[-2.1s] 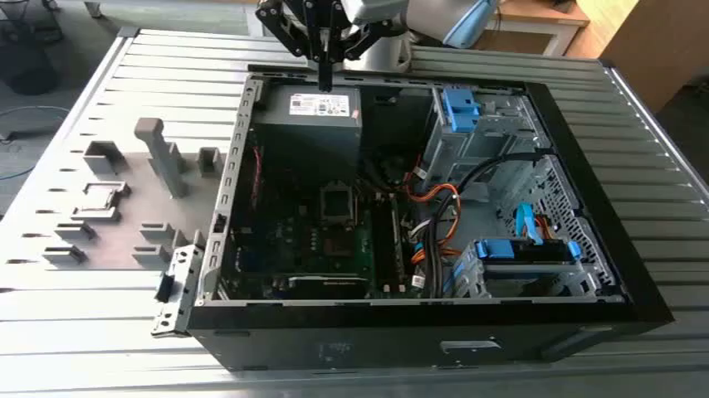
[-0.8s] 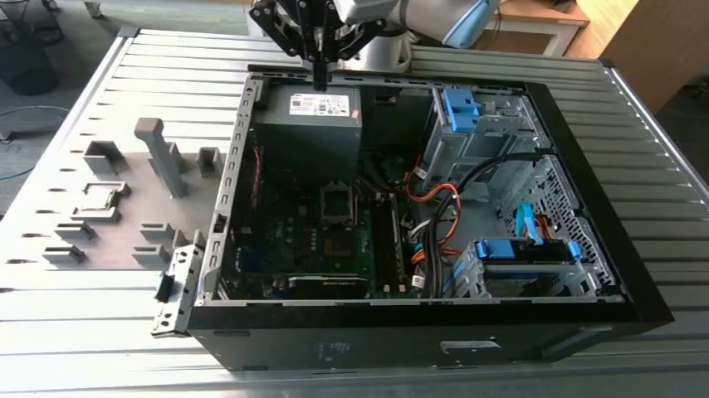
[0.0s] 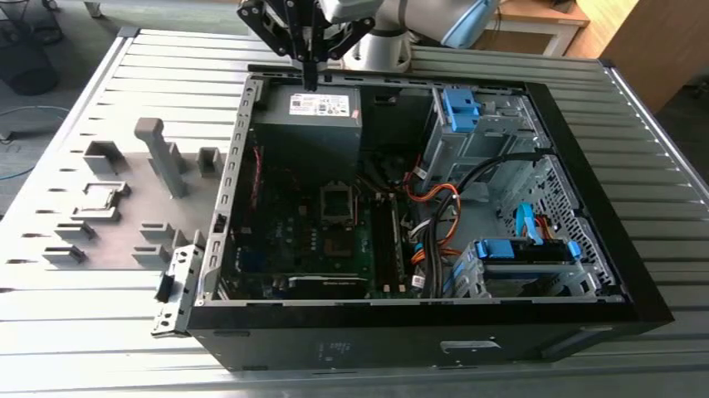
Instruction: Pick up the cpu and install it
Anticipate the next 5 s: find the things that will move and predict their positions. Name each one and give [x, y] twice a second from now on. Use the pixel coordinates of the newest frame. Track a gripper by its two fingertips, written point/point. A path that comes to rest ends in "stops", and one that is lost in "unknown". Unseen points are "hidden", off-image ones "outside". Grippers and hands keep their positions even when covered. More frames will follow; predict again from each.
gripper: [314, 89]/[313, 89] [307, 89]/[306, 89] [299, 89]/[299, 89] [291, 89]/[291, 89] [283, 89]/[282, 89] [273, 89]/[273, 89] [264, 89]/[263, 89] [255, 89]/[254, 89] [245, 89]/[244, 89] [233, 89]/[233, 89] [224, 89]/[224, 89]

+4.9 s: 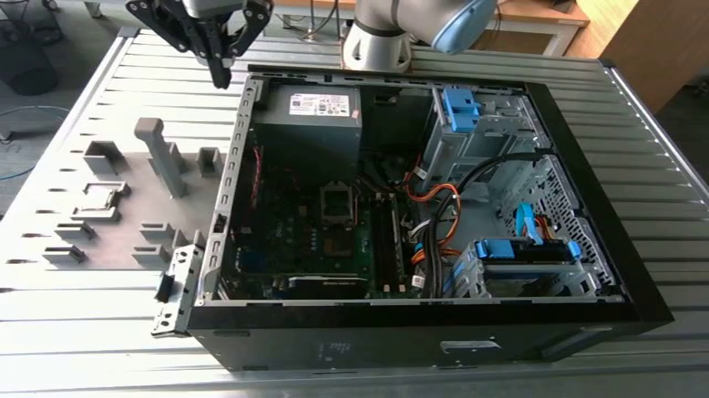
gripper: [226, 89]/[225, 89] [217, 89]/[217, 89] [207, 89]/[206, 89] [196, 89]/[195, 89] [185, 88]/[185, 88] [178, 88]/[178, 88] [171, 88]/[171, 88] [163, 88]/[163, 88] [154, 89]/[153, 89] [144, 89]/[143, 89] [135, 89]/[134, 89]

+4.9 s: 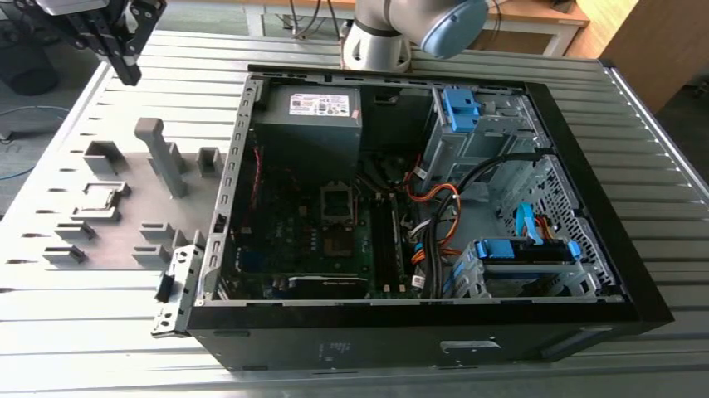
gripper: [137, 89]/[136, 89] [127, 90]/[127, 90] [117, 91]/[117, 91] [107, 91]/[106, 91] [98, 92]/[97, 92] [90, 93]/[90, 93] [84, 95]/[83, 95] [81, 95]/[81, 95] stops

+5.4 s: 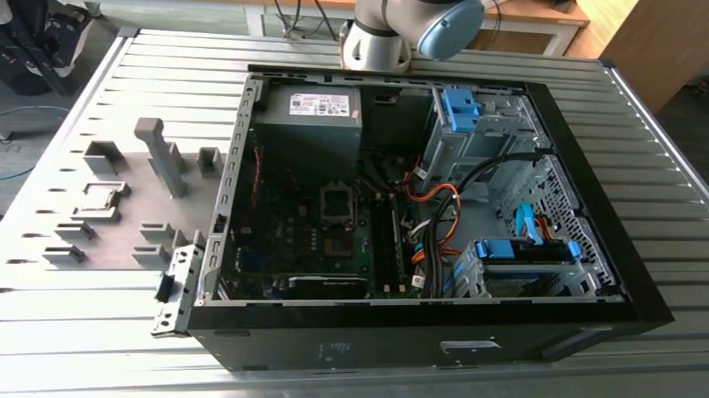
gripper: [76, 101]/[76, 101] [74, 105]/[73, 105] [73, 108]/[72, 108] [71, 110]/[70, 110] [67, 113]/[67, 113] [66, 115]/[66, 115] [67, 116]/[66, 116] [67, 116]/[67, 116] [68, 119]/[67, 119] [66, 123]/[66, 123] [66, 128]/[65, 128]

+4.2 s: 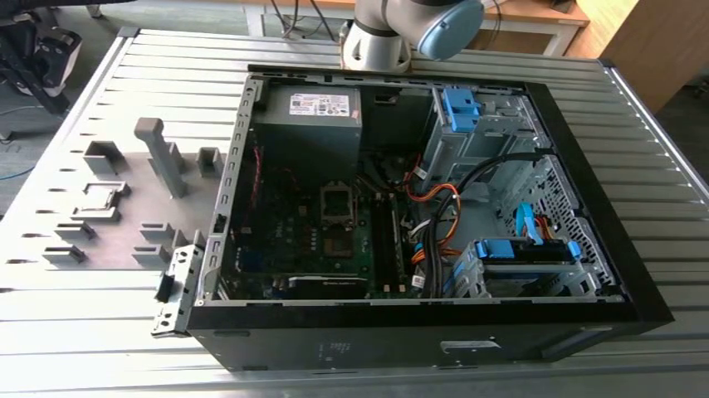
gripper: [67, 120]/[66, 120] [66, 125]/[65, 125] [66, 130]/[65, 130] [68, 135]/[67, 135] [70, 140]/[69, 140] [72, 146]/[71, 146] [74, 151]/[73, 151] [75, 156]/[75, 156] [78, 160]/[77, 160] [80, 165]/[79, 165] [81, 169]/[81, 169]

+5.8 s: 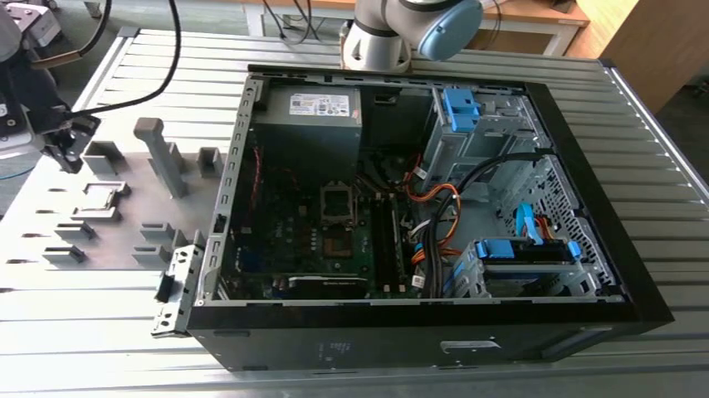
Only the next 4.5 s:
gripper: [83, 177]/[83, 177] [84, 180]/[84, 180] [85, 181]/[85, 181] [86, 182]/[85, 182] [87, 184]/[87, 184] [89, 186]/[88, 185] [92, 189]/[91, 189] [95, 192]/[94, 192] [98, 194]/[98, 194] [99, 197]/[99, 197]

